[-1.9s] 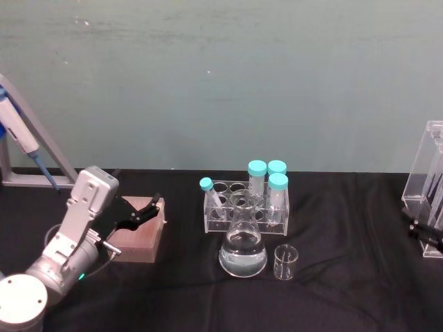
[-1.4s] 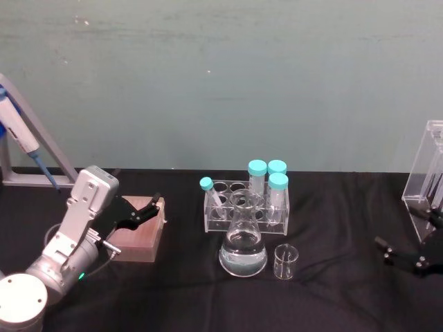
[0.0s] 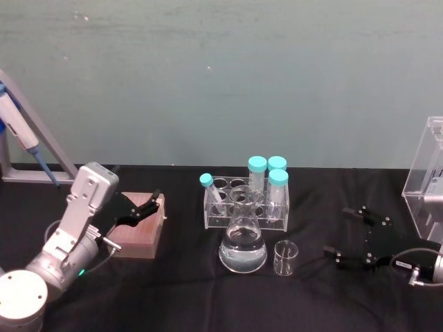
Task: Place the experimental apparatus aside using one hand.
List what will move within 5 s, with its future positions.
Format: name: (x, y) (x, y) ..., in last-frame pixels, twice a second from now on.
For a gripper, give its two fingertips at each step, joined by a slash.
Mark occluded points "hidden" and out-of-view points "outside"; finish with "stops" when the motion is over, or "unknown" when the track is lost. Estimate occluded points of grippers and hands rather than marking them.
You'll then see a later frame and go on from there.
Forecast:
robot's right gripper: (327, 251)/(346, 215) (315, 254)/(331, 218) (302, 262)/(315, 225) (294, 265)/(306, 228) (288, 266)/(300, 230) (285, 270)/(296, 234) (282, 272)/(294, 236) (280, 271)/(292, 236) stops

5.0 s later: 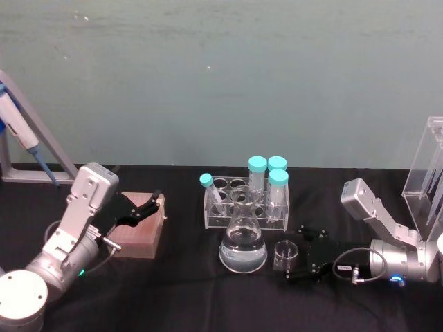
small glass beaker: (285, 258) (285, 258) (285, 255) (286, 254) (290, 247) (299, 234) (320, 220) (342, 205) (355, 191) (362, 182) (368, 181)
robot's right gripper: (277, 271)/(288, 237) (278, 265)/(285, 243) (279, 262)/(285, 245) (279, 261)/(285, 245) (283, 253)/(289, 237) (292, 239)/(301, 224) (312, 221)/(325, 208) (335, 205)/(351, 195) (351, 186)/(368, 178) (353, 177)/(370, 172) (360, 177)/(378, 173)

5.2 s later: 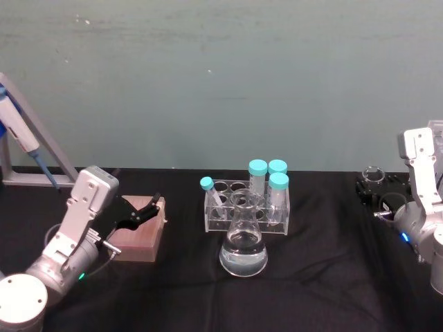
small glass beaker: (370, 181) (375, 184) (380, 187) (382, 189) (382, 189) (381, 190) (380, 192) stops
robot's right gripper: (363, 178)/(381, 175) (372, 183)/(390, 180) (375, 186)/(393, 183) (375, 188)/(393, 185) (375, 188)/(393, 184) (375, 188)/(393, 184) (371, 189)/(397, 184) (365, 190)/(404, 183) (365, 190)/(404, 183) (358, 184)/(397, 173) (345, 191)/(383, 173)

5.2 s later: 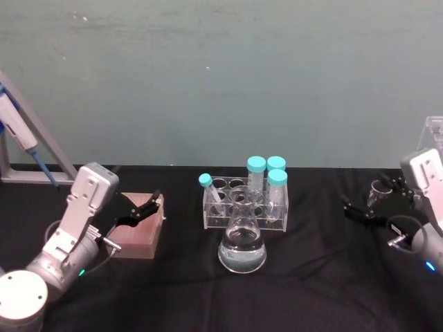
robot's right gripper: (347, 199)/(384, 180) (335, 223)/(367, 198) (312, 228)/(338, 196) (290, 225)/(312, 191) (269, 226)/(289, 192) (255, 225)/(274, 192) (244, 226)/(262, 192) (233, 223)/(251, 189) (228, 221)/(247, 187) stops

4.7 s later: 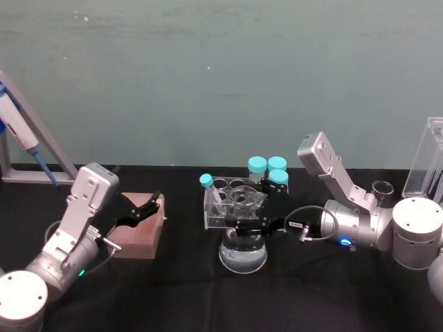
conical flask with clear liquid: (243, 234) (243, 234) (245, 235) (250, 233) (255, 231) (265, 229) (294, 230) (323, 230) (343, 225) (364, 220) (384, 214)
robot's right gripper: (229, 221)/(247, 187) (231, 215)/(244, 192) (233, 212)/(242, 196) (234, 212)/(243, 196) (236, 208)/(246, 192) (249, 203)/(259, 187) (271, 204)/(283, 189) (310, 199)/(325, 186) (341, 185)/(357, 174) (364, 184)/(382, 175) (376, 184)/(395, 176)

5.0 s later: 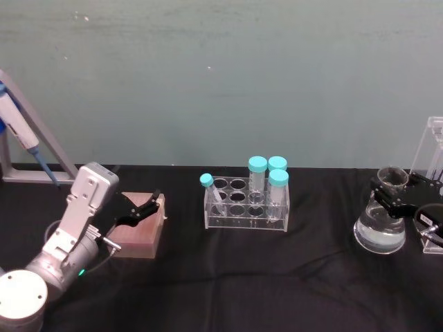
robot's right gripper: (376, 184)/(395, 176) (380, 182)/(398, 175) (382, 182)/(401, 174) (382, 182)/(401, 175) (383, 181)/(402, 175) (381, 182)/(398, 175) (379, 183)/(396, 176) (379, 183)/(397, 176) (379, 183)/(397, 177) (373, 185)/(403, 174) (370, 187)/(407, 173)

